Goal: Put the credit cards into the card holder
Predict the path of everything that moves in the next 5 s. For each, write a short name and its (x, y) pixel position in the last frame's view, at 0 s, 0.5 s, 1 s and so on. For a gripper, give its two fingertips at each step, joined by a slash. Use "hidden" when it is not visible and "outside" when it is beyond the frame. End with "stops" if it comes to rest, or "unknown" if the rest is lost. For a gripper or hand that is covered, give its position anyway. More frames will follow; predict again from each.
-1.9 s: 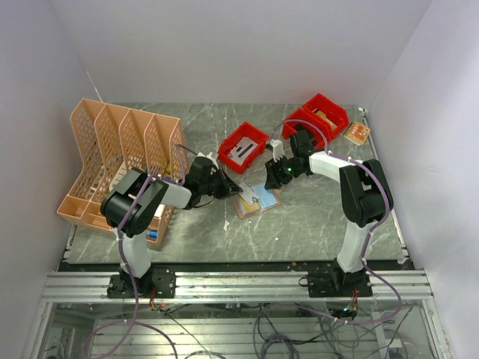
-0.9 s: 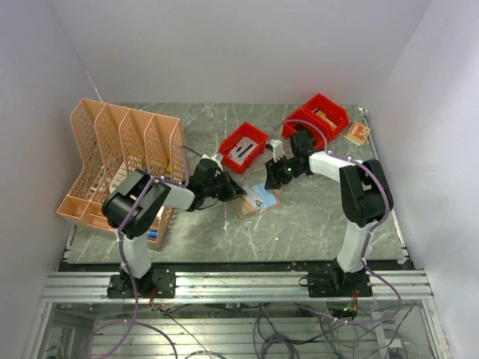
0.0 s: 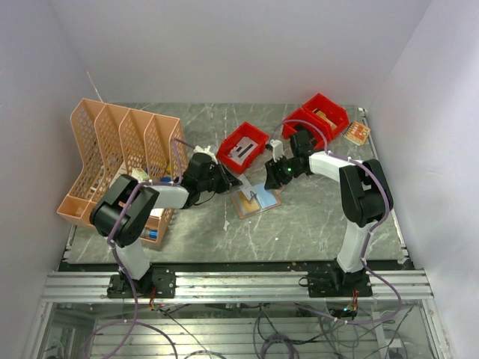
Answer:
white credit card: (246, 187) (246, 189) (248, 191) (250, 193) (251, 195) (252, 196) (255, 198) (257, 200) stops
robot's left gripper: (241, 183)/(241, 183) (241, 186)/(241, 186) (243, 188)/(243, 188) (244, 191)/(244, 191) (245, 193)/(245, 193) (246, 193)/(246, 193) (250, 196)/(250, 196) (250, 197)/(250, 197) stops

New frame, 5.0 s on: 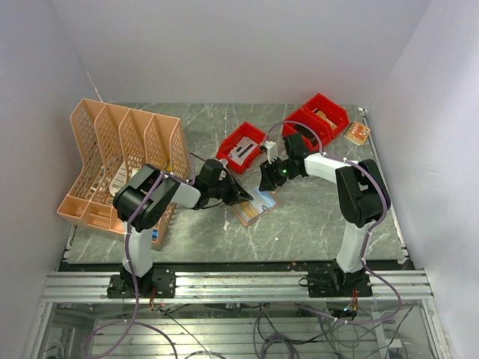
robot's left gripper: (252, 199)/(252, 199) (252, 199)/(252, 199) (253, 199)/(253, 199) (253, 199)/(253, 198) (252, 199)/(254, 197) (251, 198)/(255, 195) (246, 195)/(250, 192) (228, 175)/(242, 175) (232, 195)/(247, 196) (235, 215)/(248, 215) (235, 214)/(246, 214)
robot's right gripper: (259, 190)/(264, 185) (262, 187)/(267, 181) (247, 206)/(247, 205) (250, 207)/(250, 206) (253, 203)/(253, 202) (260, 198)/(261, 197) (264, 196)/(265, 194) stops

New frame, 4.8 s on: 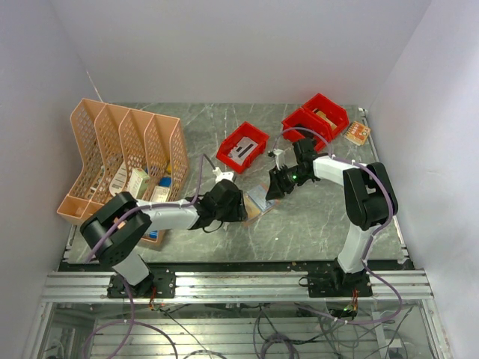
robot's left gripper: (235, 215)/(247, 215) (236, 213)/(246, 213) (236, 210)/(246, 211) (233, 207)/(245, 208) (237, 196)/(252, 195) (243, 193)/(257, 189) (244, 196)/(257, 192) (246, 194)/(258, 189) (249, 193)/(258, 190) (248, 193)/(255, 191) (244, 197)/(252, 194)

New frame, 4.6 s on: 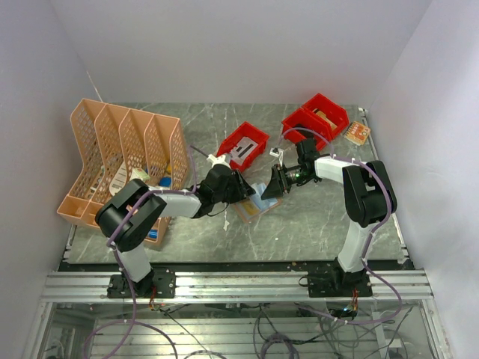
white credit card: (255, 199) (254, 200) (253, 200) (253, 201) (250, 204) (249, 206) (249, 206) (250, 206) (245, 207) (240, 207) (240, 206)
robot's left gripper: (247, 194)/(254, 191) (244, 197)/(252, 194) (244, 197)/(253, 193) (244, 196)/(253, 193) (240, 197)/(252, 192) (241, 194)/(246, 193) (255, 195)/(256, 195) (251, 198)/(252, 198) (245, 200)/(246, 200) (231, 187)/(235, 187) (224, 168)/(241, 170)
robot's right gripper: (261, 197)/(264, 195) (264, 197)/(267, 195) (263, 193)/(267, 184) (256, 203)/(259, 197) (260, 198)/(260, 197) (271, 195)/(274, 191) (280, 189)/(281, 188) (280, 194)/(280, 193) (273, 203)/(273, 202) (277, 187)/(277, 185) (293, 159)/(301, 148)

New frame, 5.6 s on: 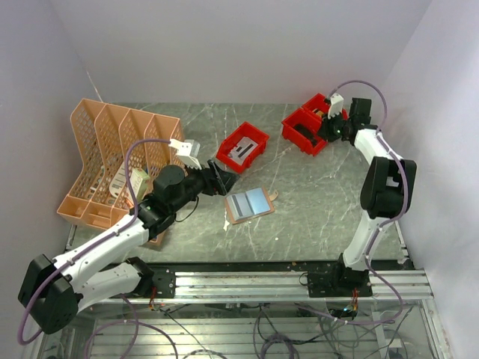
red bin with black cards: (306, 132) (305, 132) (293, 152) (286, 159) (286, 160) (287, 160) (287, 162) stops
robot's left gripper: (221, 172)/(238, 174) (221, 174)/(237, 176) (222, 176)/(238, 177) (224, 177)/(239, 178) (236, 189)/(249, 188) (255, 193)/(267, 191) (267, 188)/(276, 186) (269, 188)/(276, 187) (269, 186)/(276, 185) stops
robot's right gripper: (317, 134)/(318, 133) (308, 148)/(308, 147) (282, 165)/(282, 164) (277, 157)/(279, 154) (279, 164)/(285, 155) (280, 166)/(285, 159) (281, 168)/(283, 165) (278, 167)/(279, 165) (277, 175)/(279, 173) (275, 172)/(275, 171) (280, 168)/(280, 168)

